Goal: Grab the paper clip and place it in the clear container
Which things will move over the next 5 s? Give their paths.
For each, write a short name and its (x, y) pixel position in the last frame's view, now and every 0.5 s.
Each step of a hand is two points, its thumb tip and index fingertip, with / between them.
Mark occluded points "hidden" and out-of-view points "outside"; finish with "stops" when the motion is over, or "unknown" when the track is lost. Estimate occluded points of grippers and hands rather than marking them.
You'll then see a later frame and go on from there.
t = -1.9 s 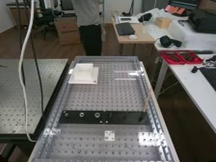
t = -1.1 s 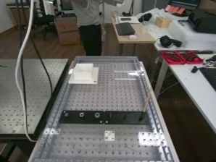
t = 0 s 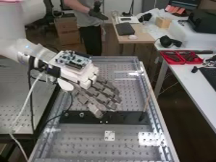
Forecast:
five-fingered robot hand: (101, 87)/(118, 94) (110, 107)/(122, 111) (118, 117)/(129, 121) (116, 118)/(125, 122) (117, 119)/(124, 122) (118, 119)/(124, 123) stops
gloved human hand, left: (104, 14)/(108, 18) (110, 21)/(115, 25) (111, 25)/(116, 29) (109, 27)/(113, 31) (109, 28)/(114, 32) (110, 29)/(115, 32) stops

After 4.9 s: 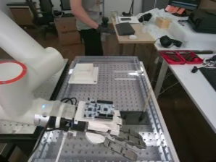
five-fingered robot hand: (119, 120)/(124, 122) (119, 120)/(124, 122) (120, 118)/(125, 121) (120, 120)/(125, 122) (117, 121)/(124, 124) (116, 122)/(123, 126) (117, 121)/(124, 125) (117, 119)/(125, 122) (118, 117)/(125, 119) (119, 96)/(126, 98) (120, 72)/(128, 72)
gloved human hand, left: (110, 29)/(115, 33) (110, 29)/(115, 33) (110, 29)/(115, 32) (110, 29)/(114, 33) (109, 30)/(114, 33) (110, 30)/(114, 34) (110, 28)/(115, 32) (111, 26)/(116, 29) (111, 24)/(116, 27) (111, 20)/(117, 23) (112, 16)/(117, 18)

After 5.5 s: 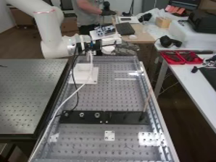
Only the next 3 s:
five-fingered robot hand: (121, 47)/(129, 46) (129, 61)/(136, 60) (128, 61)/(137, 60) (123, 54)/(132, 52) (117, 46)/(126, 44) (96, 36)/(109, 34) (97, 32)/(110, 29)
gloved human hand, left: (112, 11)/(117, 13) (114, 16)/(118, 19) (114, 16)/(118, 19) (110, 9)/(114, 11) (106, 1)/(110, 4) outside outside

